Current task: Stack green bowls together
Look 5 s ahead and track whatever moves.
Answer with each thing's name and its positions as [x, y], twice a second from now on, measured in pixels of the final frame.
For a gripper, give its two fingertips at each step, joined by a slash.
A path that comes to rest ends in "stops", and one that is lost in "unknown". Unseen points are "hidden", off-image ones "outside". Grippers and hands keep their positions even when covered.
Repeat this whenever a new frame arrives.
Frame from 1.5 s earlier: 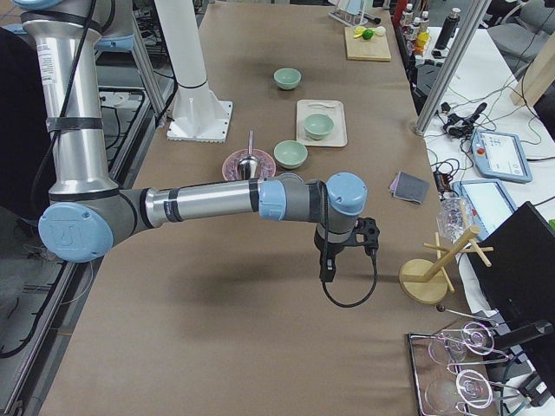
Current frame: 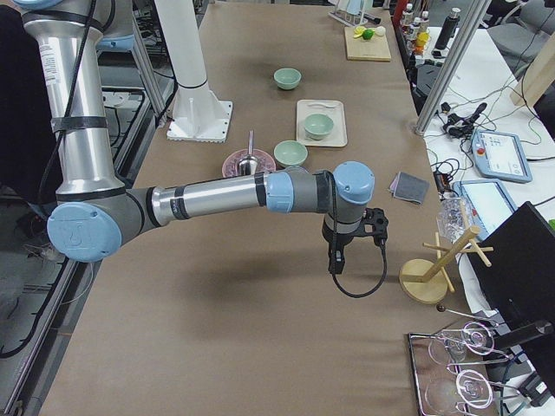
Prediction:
robot's left gripper: outside outside outside/[308, 0] outside/[308, 2] outside/[308, 4] outside/[310, 5] [315, 16]/[314, 21] [315, 42]/[315, 46] [305, 62]/[304, 68] [294, 73]/[292, 79] [290, 74]/[289, 80]
robot's right gripper: [331, 239]/[332, 269] [331, 238]/[333, 268] [332, 236]/[334, 266] [332, 235]/[334, 265] [332, 235]/[334, 265] [332, 235]/[335, 265] [333, 232]/[336, 262] [333, 230]/[336, 260] [333, 228]/[336, 258] [335, 225]/[338, 254] [335, 223]/[338, 252]

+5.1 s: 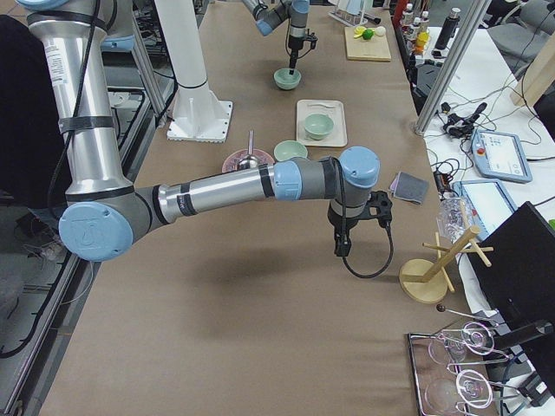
green bowl: [287, 79] [289, 75] [292, 71] [297, 69] [303, 66] [307, 64] [309, 62] [310, 62] [310, 62] [311, 62] [319, 75]
green bowl: [290, 154] [290, 154] [290, 154] [290, 154] [290, 154] [290, 154] [290, 154] [297, 152] [303, 149] [309, 147] [328, 149]
robot's left gripper: [290, 74]/[288, 81] [286, 80]/[286, 82] [290, 72]/[290, 72] [298, 67]/[298, 68] [302, 68]/[302, 68] [305, 66]/[305, 66] [306, 65]/[306, 65] [306, 64]/[306, 64] [307, 64]/[307, 64] [308, 64]/[308, 64] [317, 72]/[317, 72]
robot's right gripper: [335, 223]/[338, 252] [335, 222]/[338, 251] [343, 209]/[349, 237] [348, 176]/[361, 198] [339, 164]/[354, 181] [319, 150]/[333, 167] [304, 151]/[317, 167] [298, 153]/[310, 169] [301, 160]/[304, 163] [319, 160]/[320, 161] [342, 162]/[342, 163]

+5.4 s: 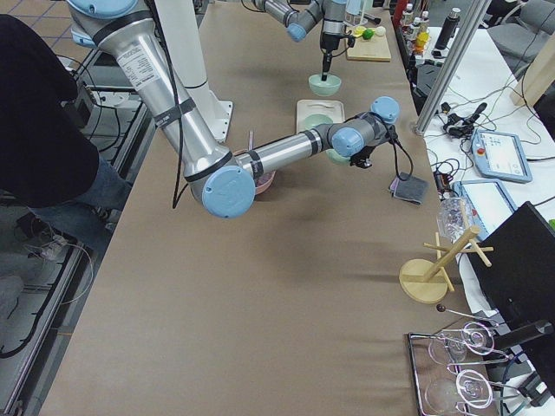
green bowl: [324, 85] [324, 105] [322, 110] [320, 113] [318, 118] stops
green bowl: [342, 151] [348, 148] [349, 148] [349, 147] [349, 145] [346, 138] [338, 119] [332, 107] [327, 105] [323, 105] [321, 112]
robot's left gripper: [322, 86]/[322, 86] [323, 105]/[323, 105] [316, 113]/[316, 114] [316, 115]/[316, 115] [318, 113]/[318, 114] [327, 101]/[329, 105] [334, 88]/[337, 91] [334, 80]/[338, 83] stops
robot's right gripper: [351, 164]/[352, 165] [357, 161]/[357, 162] [358, 160]/[358, 161] [358, 160]/[358, 161] [358, 159]/[358, 160] [357, 150]/[358, 151] [347, 133]/[347, 133] [335, 126]/[335, 127] [327, 121]/[327, 122] stops

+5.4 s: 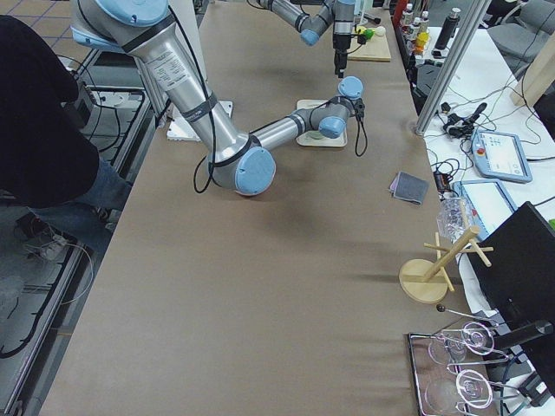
robot's left gripper: [334, 80]/[338, 83] [334, 80]/[338, 83] [338, 75]/[342, 78] [357, 38]/[358, 44] [354, 4]/[353, 14] [329, 2]/[328, 11] [321, 0]/[321, 7] outside/[318, 4] outside/[314, 4] stops
robot's right gripper: [325, 125]/[326, 131] [329, 117]/[331, 137] [342, 113]/[341, 134] [363, 151]/[366, 173] [364, 210]/[373, 232] [346, 258]/[352, 286] [331, 269]/[331, 300] [328, 245]/[326, 275] [324, 245]/[321, 276] stops

